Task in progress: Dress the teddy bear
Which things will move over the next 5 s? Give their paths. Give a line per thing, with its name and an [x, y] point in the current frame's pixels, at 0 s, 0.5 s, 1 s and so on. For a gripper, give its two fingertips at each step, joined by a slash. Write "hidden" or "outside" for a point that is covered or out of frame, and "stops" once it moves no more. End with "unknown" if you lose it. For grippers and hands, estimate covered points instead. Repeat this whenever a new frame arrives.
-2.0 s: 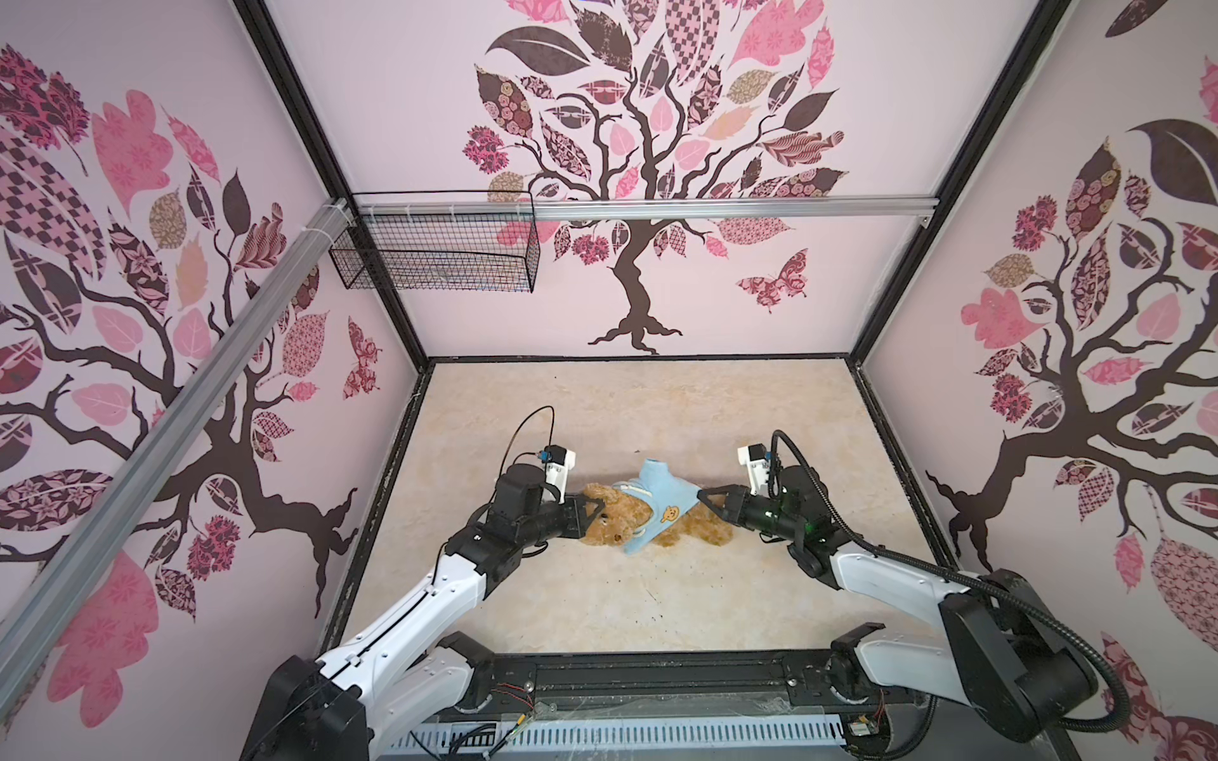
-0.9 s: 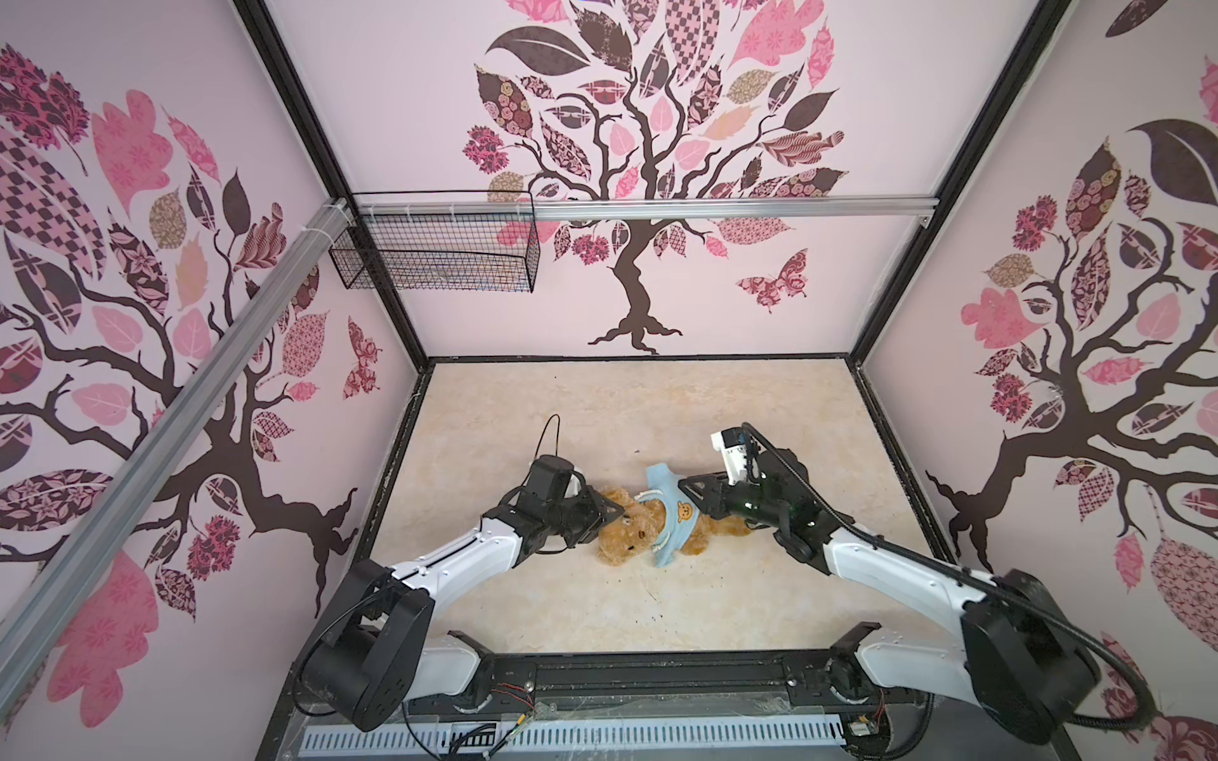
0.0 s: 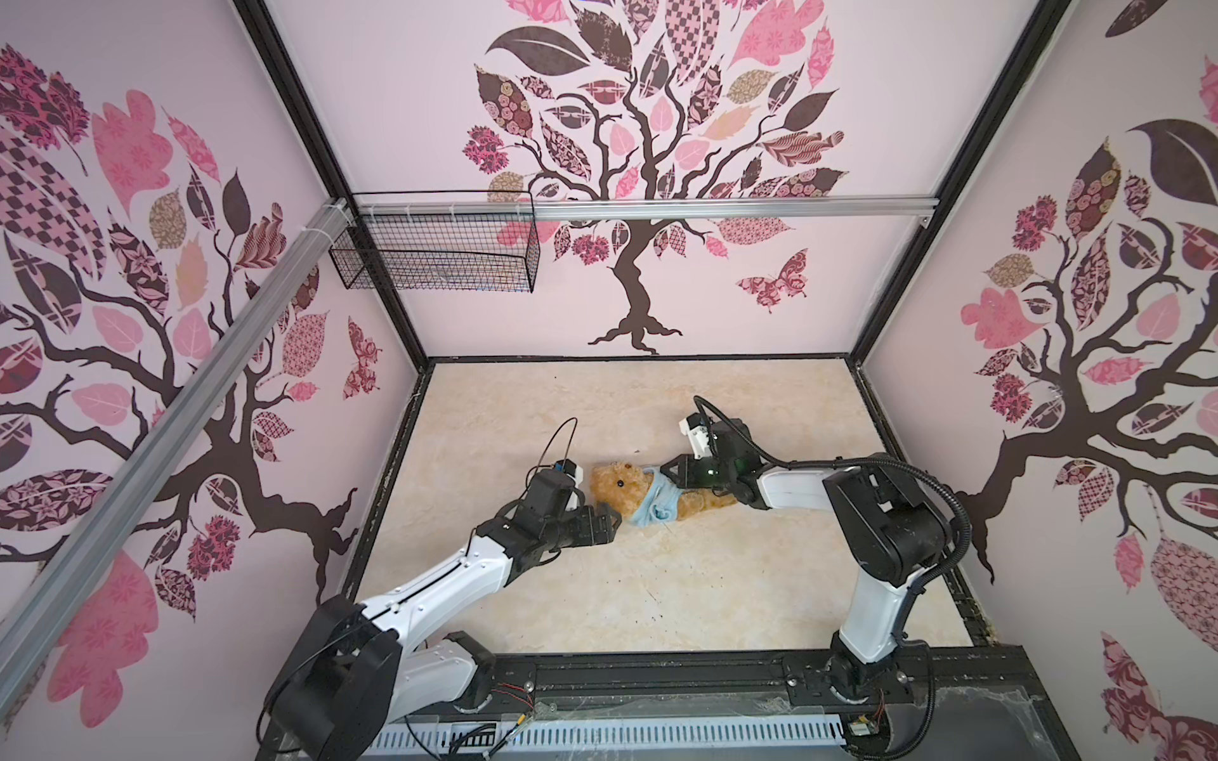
light blue shirt: [657, 500] [657, 500] [641, 489] [634, 491] [634, 499] [637, 505] [645, 508] stops
robot's left gripper: [581, 524]/[620, 519] [607, 502]/[628, 501] [607, 500]/[610, 498] [599, 499]/[601, 497] [598, 504]/[600, 502] [599, 510]/[602, 508] [593, 515]/[596, 514] [591, 512]/[594, 512] stops
robot's right gripper: [660, 471]/[663, 471] [659, 470]/[662, 470] [675, 471]/[687, 467] [660, 518]/[669, 508] [652, 509]/[659, 501] [658, 507]/[659, 506] [686, 501]/[687, 501] [699, 492]/[700, 492] [703, 498]/[704, 498] [704, 502]/[711, 503] [710, 473]/[723, 472]

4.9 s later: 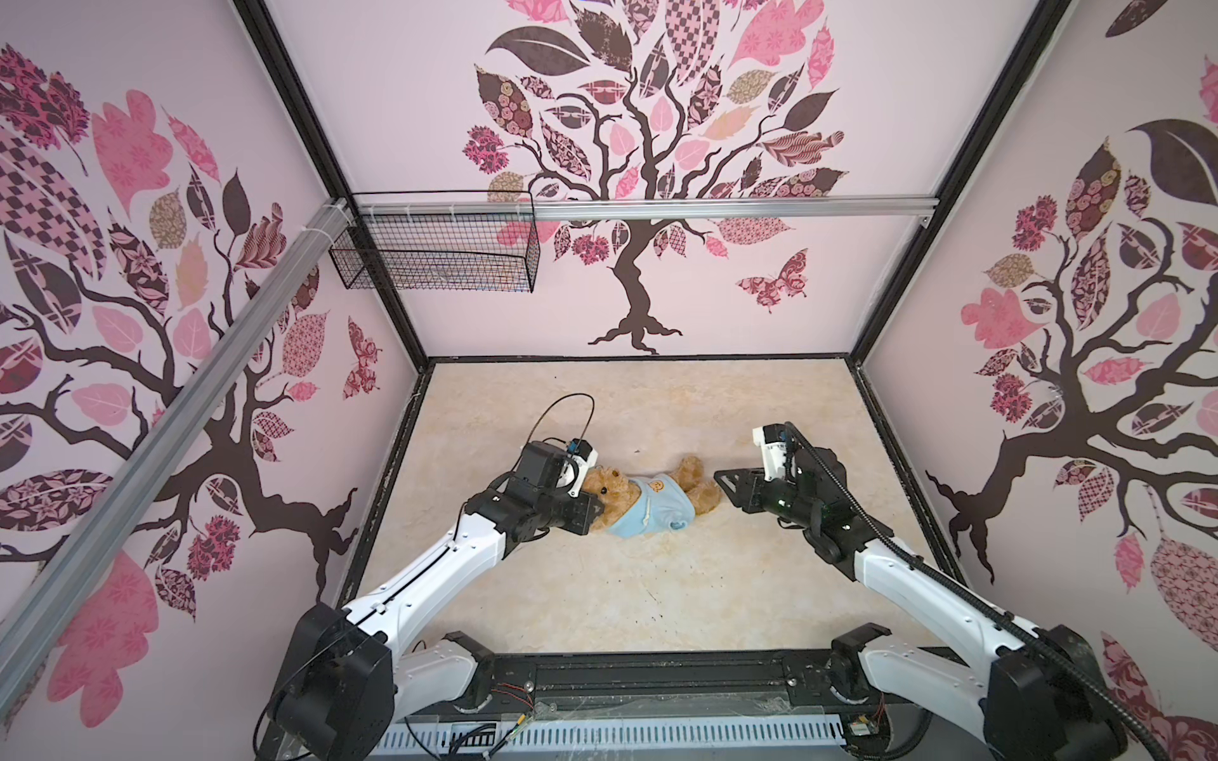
brown teddy bear: [649, 498] [653, 498] [669, 513] [670, 519] [669, 520] [668, 521] [666, 521] [664, 529] [662, 538] [660, 537] [658, 520]
light blue shirt: [653, 504] [658, 506] [674, 519] [676, 526] [675, 528] [673, 528] [672, 529] [674, 532] [678, 536] [677, 530] [670, 510]
robot's left gripper: [598, 507]/[601, 508] [604, 504]/[606, 505] [614, 506]/[617, 508] [618, 512]/[620, 515] [615, 507]/[617, 509] [605, 506]/[607, 509] [605, 517]/[616, 526] [584, 503]/[619, 513] [599, 525]/[625, 515] [620, 530]/[621, 529] [612, 503]/[613, 503]
robot's right gripper: [714, 475]/[726, 474] [703, 476]/[719, 474] [702, 474]/[719, 472] [701, 520]/[718, 517] [701, 514]/[702, 514] [713, 507]/[714, 507] [697, 496]/[705, 494] [677, 548]/[679, 547] [682, 560]/[684, 560] [681, 553]/[689, 550] [705, 488]/[718, 485]

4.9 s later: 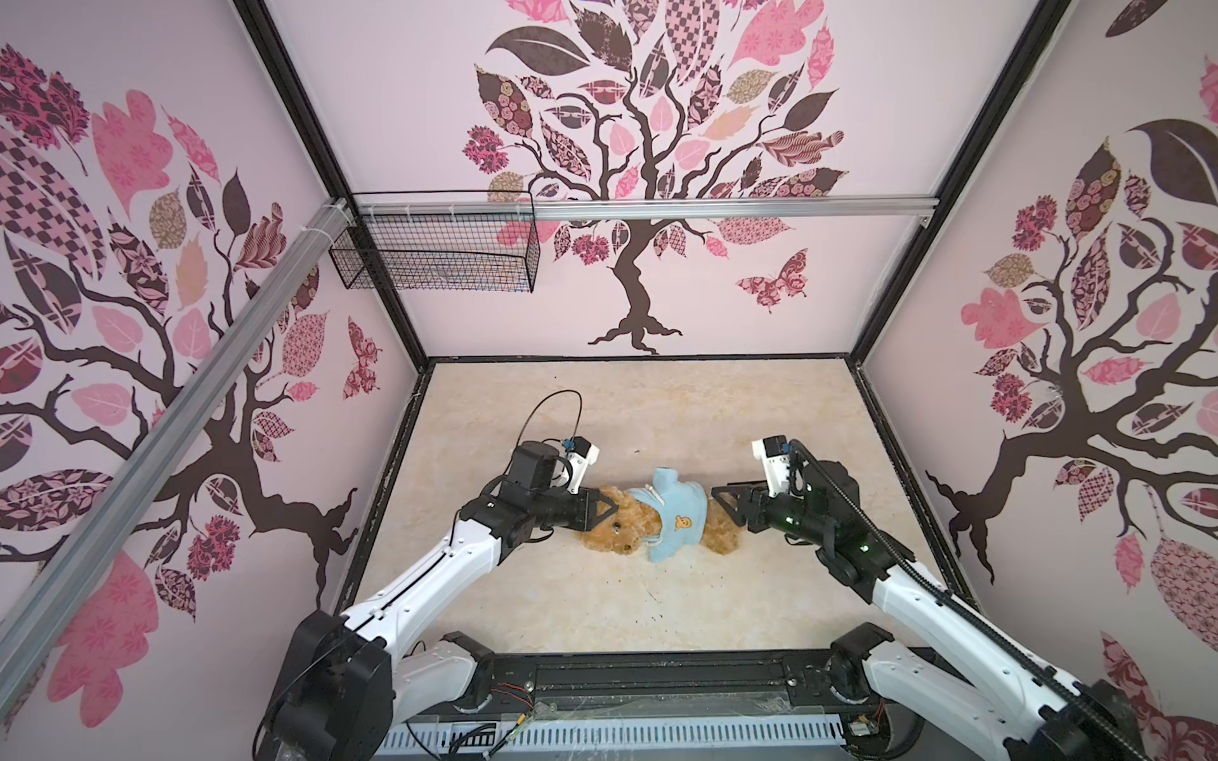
brown teddy bear: [658, 521] [658, 514] [656, 511] [650, 511] [643, 512] [642, 510] [646, 507] [651, 504] [647, 506] [647, 497] [655, 495]
robot's left gripper: [614, 507]/[616, 507] [608, 502]/[609, 503] [607, 501]/[609, 502] [594, 498]/[595, 498] [591, 505]/[592, 505] [597, 506]/[599, 505] [588, 472]/[614, 465] [578, 493]/[612, 494] [588, 536]/[620, 538] [592, 549]/[623, 550] [607, 546]/[639, 548]
robot's right gripper: [711, 492]/[725, 489] [693, 492]/[700, 491] [693, 487]/[694, 487] [699, 498]/[699, 498] [702, 486]/[714, 482] [693, 487]/[710, 485] [707, 492]/[724, 493] [710, 496]/[727, 498] [672, 490]/[697, 478] [657, 482]/[677, 473] [666, 490]/[684, 489]

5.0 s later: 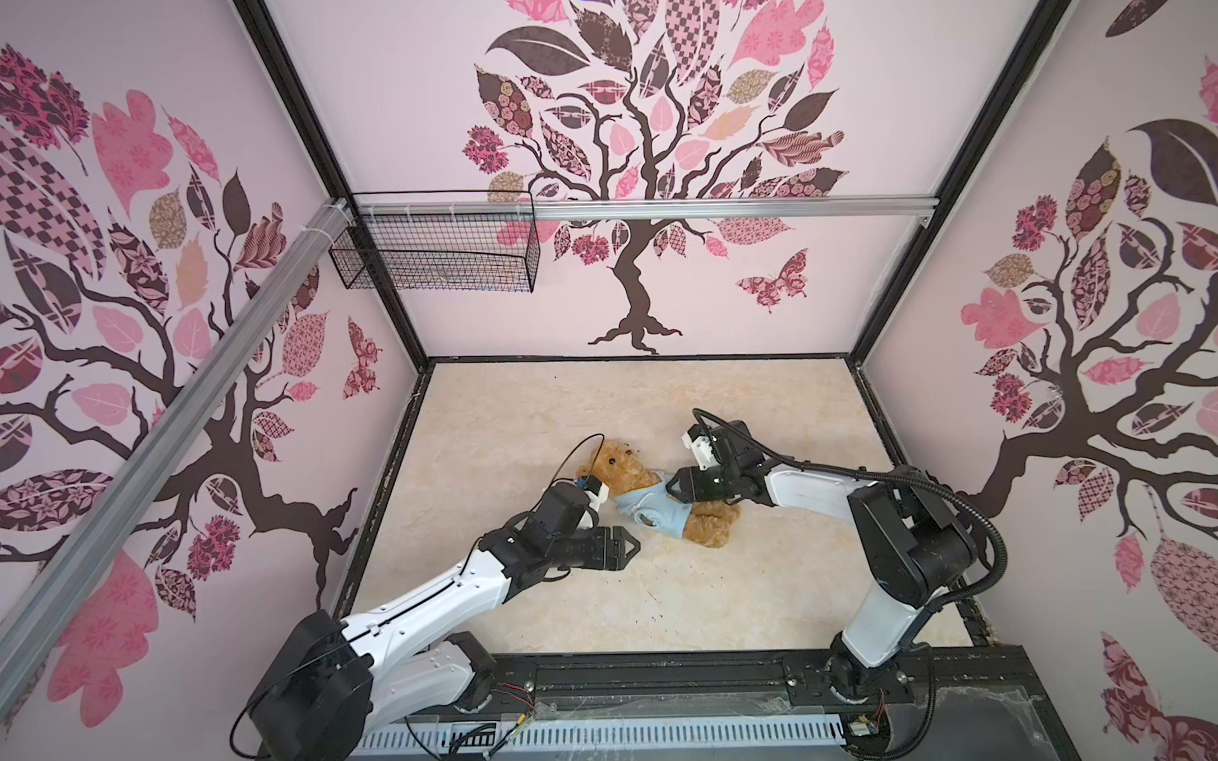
robot's left gripper: [607, 546]/[639, 548] [635, 532]/[667, 535] [637, 525]/[659, 525] [623, 513]/[651, 511] [617, 515]/[646, 512] [639, 542]/[668, 541] [640, 545]/[657, 543] [633, 545]/[640, 544] [634, 547]/[640, 546] [630, 546]/[641, 546] [607, 524]/[641, 528]
robot's right gripper: [666, 490]/[684, 489] [672, 498]/[691, 498] [678, 505]/[697, 505] [684, 509]/[703, 506] [683, 511]/[706, 498] [691, 541]/[710, 535] [681, 534]/[699, 524] [667, 532]/[685, 508] [657, 532]/[671, 506] [656, 511]/[658, 507] [656, 520]/[657, 519]

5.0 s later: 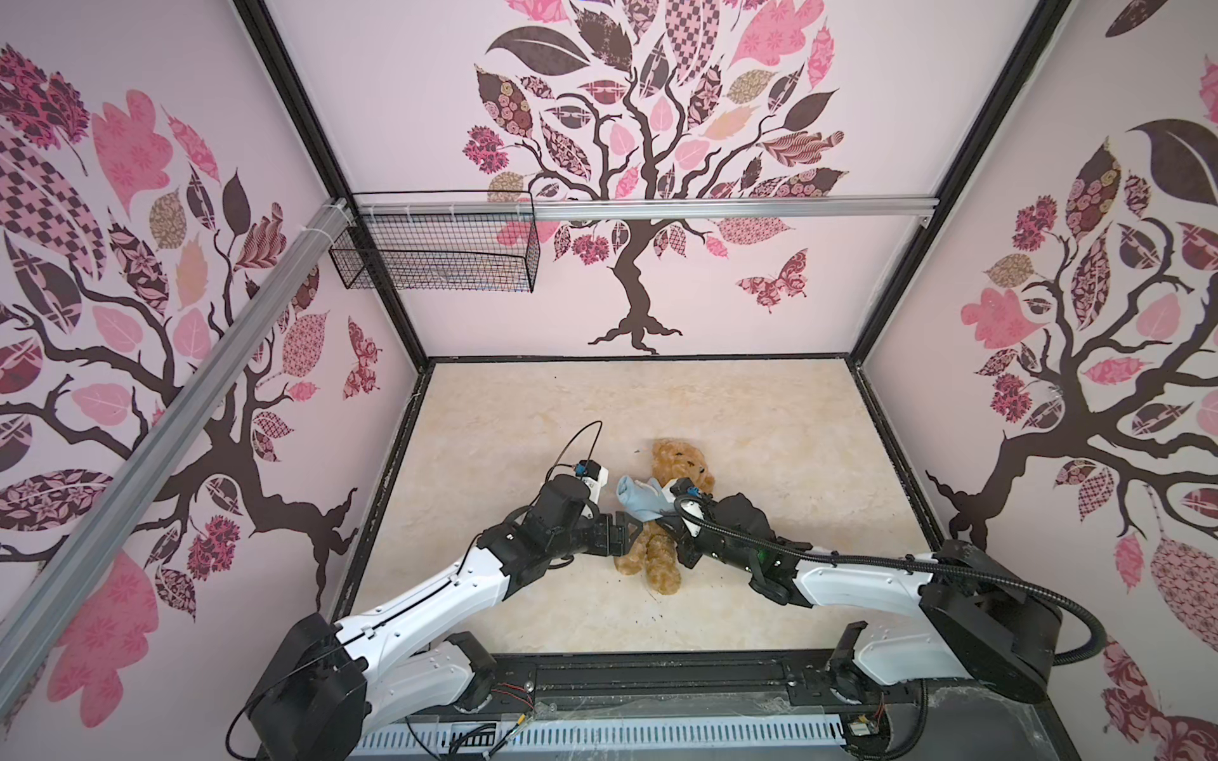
brown teddy bear: [664, 510] [662, 514] [660, 514] [665, 516] [670, 508] [664, 516] [656, 513] [659, 501] [666, 487] stops
robot's left gripper: [607, 524]/[641, 528] [614, 524]/[652, 531] [615, 521]/[653, 528] [605, 516]/[641, 517] [611, 511]/[648, 510] [608, 511]/[639, 503] [600, 504]/[625, 495] [604, 523]/[632, 513] [654, 560]/[680, 559] [565, 518]/[594, 506] [556, 525]/[588, 513]
robot's right gripper: [656, 520]/[657, 519] [654, 520]/[655, 519] [650, 516]/[651, 515] [649, 515]/[649, 514] [638, 508]/[639, 507] [637, 515]/[638, 515] [623, 511]/[623, 511] [646, 506]/[649, 504] [685, 491]/[706, 480] [636, 527]/[669, 497] [653, 517]/[670, 504]

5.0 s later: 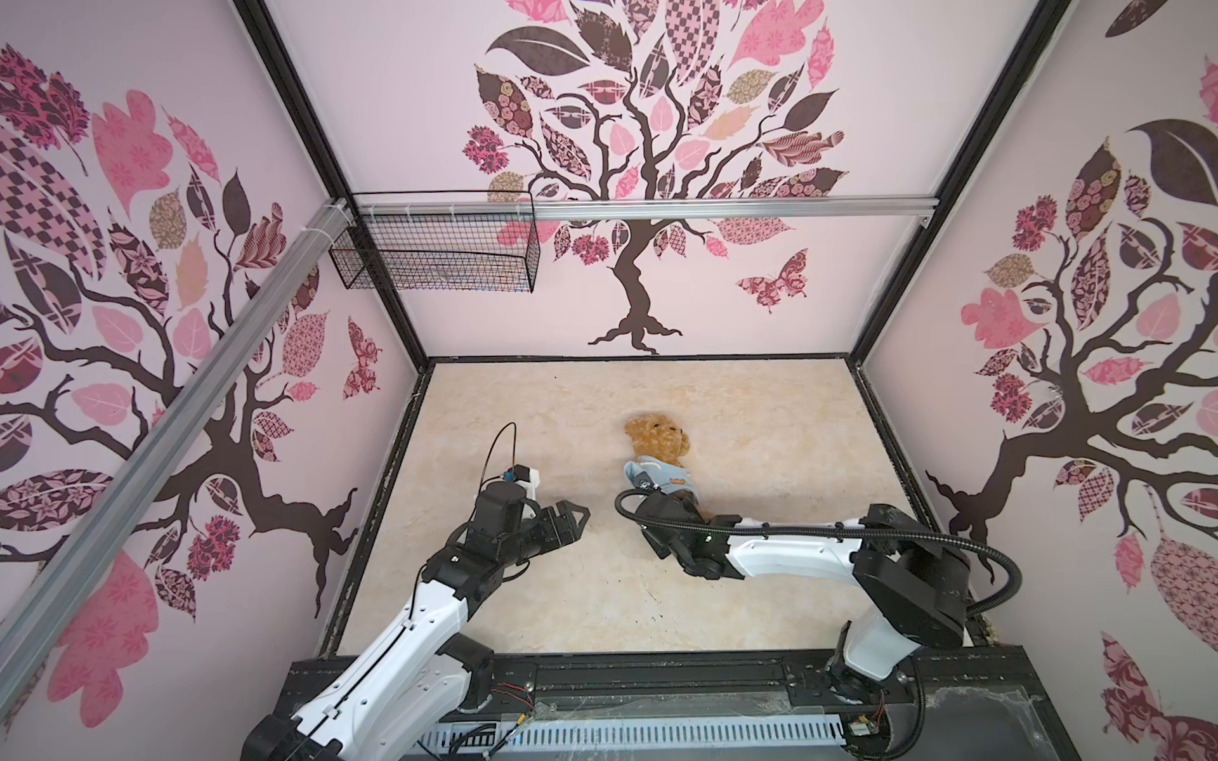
brown teddy bear: [664, 483] [658, 497] [654, 509] [649, 521] [642, 531] [626, 530] [621, 528] [621, 528] [622, 529] [626, 529] [629, 538]
light blue shirt: [657, 481] [651, 510] [648, 520] [644, 530] [638, 538] [624, 536] [623, 532] [625, 533] [628, 537] [630, 538] [630, 549]
robot's left gripper: [556, 525]/[588, 513] [565, 491]/[597, 508] [615, 500]/[624, 549] [654, 505]/[649, 541] [650, 520]/[650, 525] [627, 515]/[628, 518] [623, 514]/[625, 517] [628, 511]/[629, 514] [636, 517]/[637, 520] [640, 519]/[641, 522] [615, 514]/[622, 531]
robot's right gripper: [653, 517]/[670, 504] [664, 534]/[666, 529] [664, 568]/[665, 563] [664, 562]/[665, 557] [671, 543]/[683, 525] [660, 539]/[682, 494] [658, 549]/[680, 502] [662, 577]/[682, 534] [652, 555]/[671, 511] [641, 545]/[648, 522] [647, 547]/[649, 538]

